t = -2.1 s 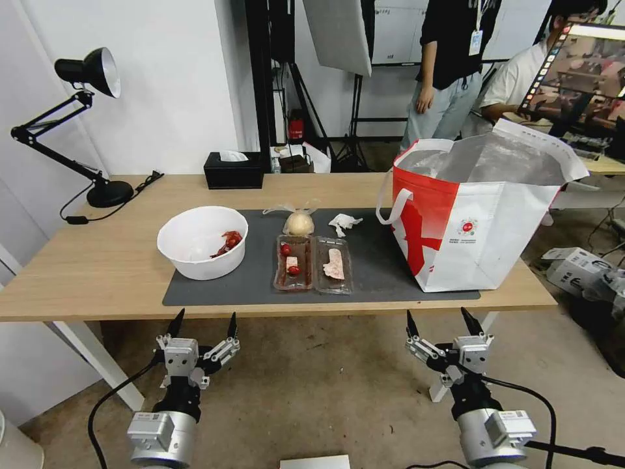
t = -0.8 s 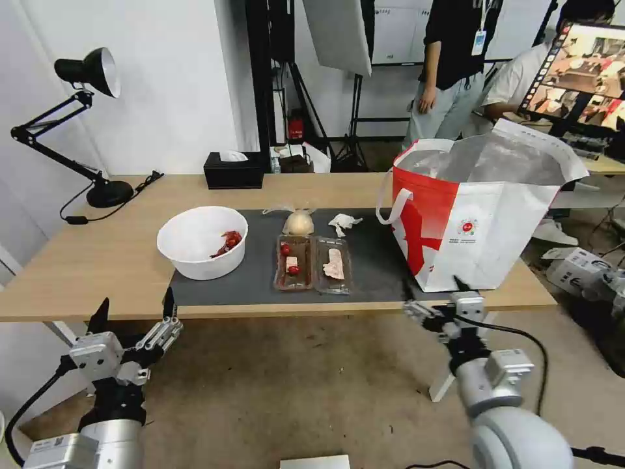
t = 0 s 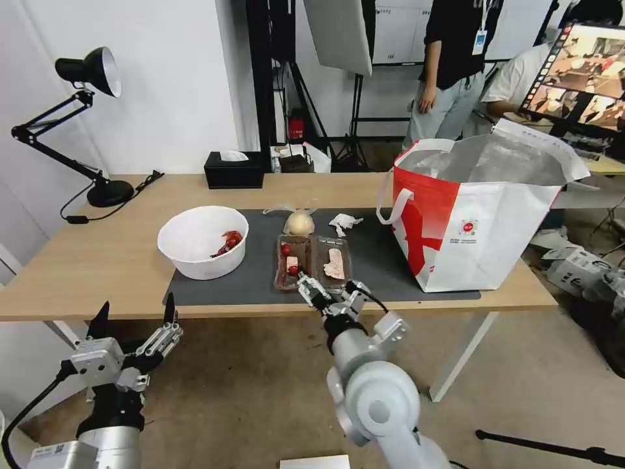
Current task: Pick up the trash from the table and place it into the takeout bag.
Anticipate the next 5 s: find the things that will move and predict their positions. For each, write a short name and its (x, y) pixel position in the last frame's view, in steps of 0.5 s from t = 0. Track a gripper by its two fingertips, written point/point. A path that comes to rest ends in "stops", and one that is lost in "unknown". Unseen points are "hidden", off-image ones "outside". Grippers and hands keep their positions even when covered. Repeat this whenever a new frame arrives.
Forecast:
clear plastic clamshell food container: (313, 264) (313, 264) (313, 264) (313, 264) (314, 263) (314, 260) (315, 256) (308, 255) (297, 256) stops
robot's left gripper: (105, 307)/(171, 295) (104, 306)/(171, 294) (107, 305)/(173, 293) (105, 304)/(171, 293) (105, 304)/(171, 293) (104, 304)/(171, 292) (102, 303)/(170, 291) (100, 301)/(168, 289) (105, 301)/(171, 288) (147, 310)/(201, 294) (241, 289)/(284, 283)
robot's right gripper: (327, 295)/(300, 269) (326, 299)/(305, 266) (334, 296)/(316, 262) (331, 293)/(318, 257) (319, 293)/(305, 257) (320, 295)/(309, 259) (328, 290)/(318, 255) (316, 262)/(284, 244) (314, 247)/(276, 240) (310, 228)/(293, 233) (292, 240)/(292, 240)

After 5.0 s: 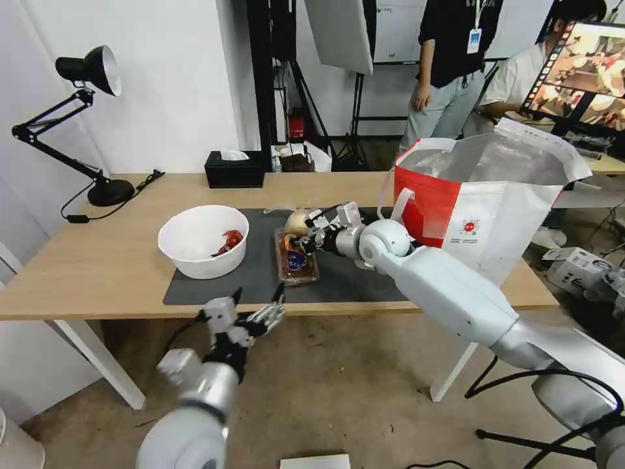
clear plastic clamshell food container: (296, 256) (296, 256) (296, 256) (296, 256) (298, 256) (299, 256) (283, 251) (287, 234) (352, 180) (413, 140) (469, 106)
robot's left gripper: (241, 289)/(284, 283) (258, 273)/(297, 267) (274, 273)/(310, 267) (281, 270)/(316, 264) (291, 270)/(309, 267) (298, 268)/(298, 268) (282, 266)/(282, 266) (278, 251)/(278, 251) (343, 196)/(343, 196) (424, 131)/(425, 131) (457, 127)/(457, 127)
robot's right gripper: (292, 240)/(292, 240) (293, 240)/(293, 240) (294, 240)/(294, 240) (293, 242)/(293, 243) (295, 243)/(295, 243) (293, 242)/(293, 242) (322, 228)/(322, 228) (388, 244)/(369, 257) (439, 303)/(397, 325) (442, 312)/(400, 332) (440, 301)/(397, 321)

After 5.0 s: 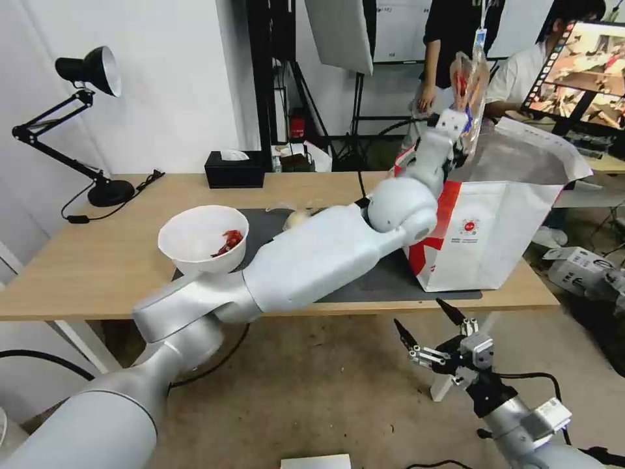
robot's left gripper: (457, 127)/(457, 127) (440, 129)/(463, 137) (300, 126)/(350, 123) (139, 219)/(204, 222) (119, 293)/(187, 296) (133, 318)/(195, 316) (121, 321)/(187, 318) (121, 319)/(189, 313) (125, 315)/(192, 306) (126, 311)/(193, 303) (126, 301)/(192, 293)
robot's right gripper: (440, 301)/(397, 321) (446, 298)/(403, 315) (442, 278)/(398, 292) (450, 264)/(402, 275) (475, 278)/(424, 283) (473, 283)/(424, 287) (462, 264)/(413, 269) (379, 232)/(342, 238) (358, 214)/(325, 217) (355, 218)/(323, 216) (347, 220)/(330, 218)

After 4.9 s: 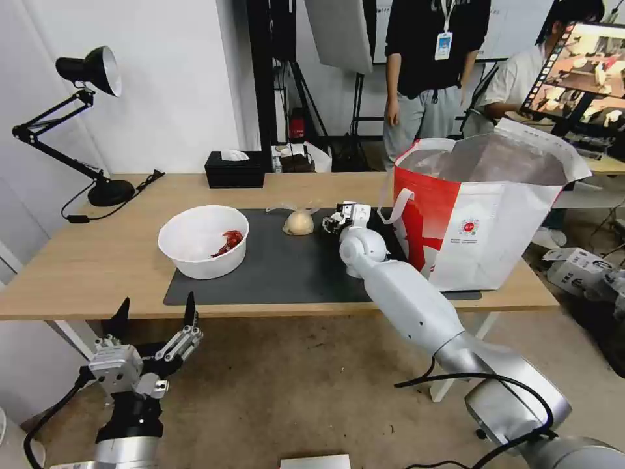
crumpled white tissue: (343, 223) (340, 223) (338, 223) (336, 224) (335, 223) (334, 223) (334, 222) (334, 216) (341, 197) (400, 153) (461, 128)
robot's left gripper: (125, 304)/(192, 295) (127, 293)/(193, 285) (127, 293)/(193, 285) (126, 293)/(192, 284) (126, 293)/(192, 285) (125, 293)/(192, 285) (126, 293)/(192, 285) (125, 292)/(192, 285) stops
robot's right gripper: (348, 220)/(327, 217) (344, 218)/(341, 218) (343, 217)/(343, 217) (336, 203)/(336, 203) (347, 212)/(332, 212) (350, 217)/(321, 217) (344, 221)/(324, 221) (337, 223)/(334, 222) (323, 200)/(323, 200) (345, 132)/(345, 132) (460, 135)/(460, 135)

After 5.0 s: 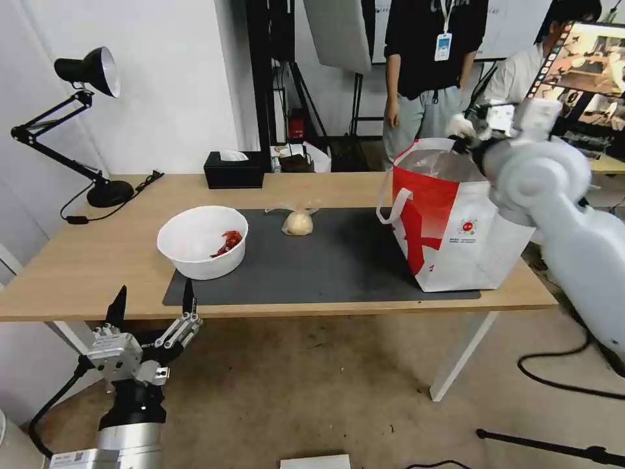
crumpled white tissue: (461, 128) (465, 142) hidden hidden hidden hidden hidden hidden hidden hidden hidden
robot's left gripper: (122, 291)/(189, 281) (126, 292)/(192, 283) (127, 294)/(194, 285) (128, 294)/(194, 285) (127, 295)/(193, 285) (138, 298)/(202, 289) (146, 301)/(208, 293) (146, 303)/(208, 295) (145, 309)/(208, 302) (141, 308)/(205, 300) (136, 305)/(201, 296)
robot's right gripper: (460, 135)/(460, 135) (475, 152)/(453, 148) (488, 145)/(442, 138) (449, 156)/(402, 162) (467, 243)/(418, 253) (490, 283)/(435, 288) (483, 284)/(428, 288) (444, 260)/(396, 264) (365, 227)/(327, 231) (336, 205)/(302, 207) (314, 205)/(283, 206)

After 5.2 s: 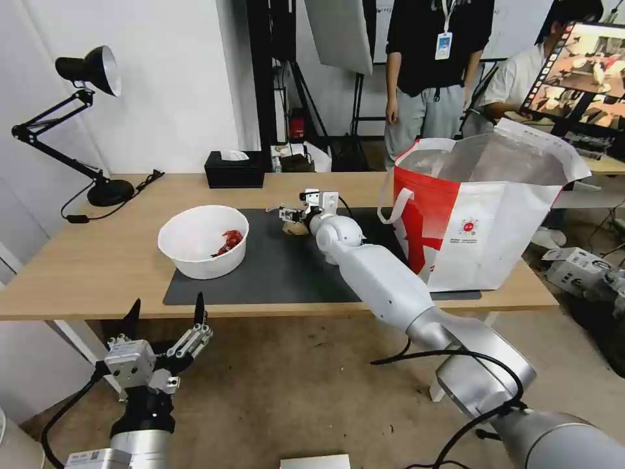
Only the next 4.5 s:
plastic-wrapped bun: (298, 223) (297, 223) (296, 218) (307, 184) (369, 129) (449, 130) (460, 158) hidden hidden hidden
robot's right gripper: (312, 208)/(281, 208) (308, 217)/(284, 216) (303, 218)/(296, 218) (303, 189)/(301, 189) (368, 101)/(366, 101) (469, 130)/(466, 130) (480, 148)/(460, 147) (501, 140)/(452, 138) (460, 186)/(410, 190) (483, 274)/(430, 278)

